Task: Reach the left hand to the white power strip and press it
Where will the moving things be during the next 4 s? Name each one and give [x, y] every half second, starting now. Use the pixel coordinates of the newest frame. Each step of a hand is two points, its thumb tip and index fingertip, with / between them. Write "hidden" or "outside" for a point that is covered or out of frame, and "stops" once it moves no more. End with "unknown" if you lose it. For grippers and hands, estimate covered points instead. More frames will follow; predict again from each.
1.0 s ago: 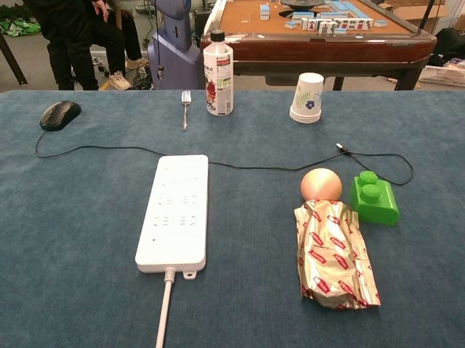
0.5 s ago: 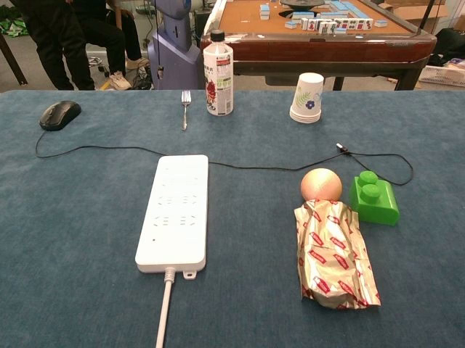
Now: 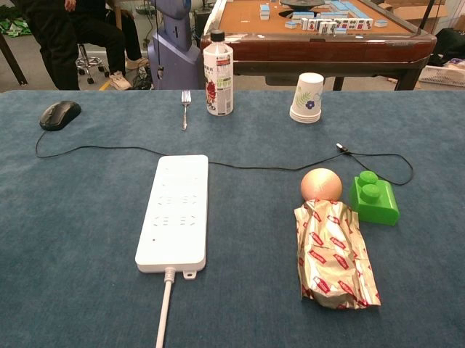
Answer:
left robot hand: outside [84, 170]/[141, 149] [117, 203]/[168, 189] [129, 222]/[175, 210] [127, 242]/[170, 231] [129, 244]/[171, 233] [129, 249]/[171, 239] [129, 250]/[171, 240] [91, 176]/[144, 152]

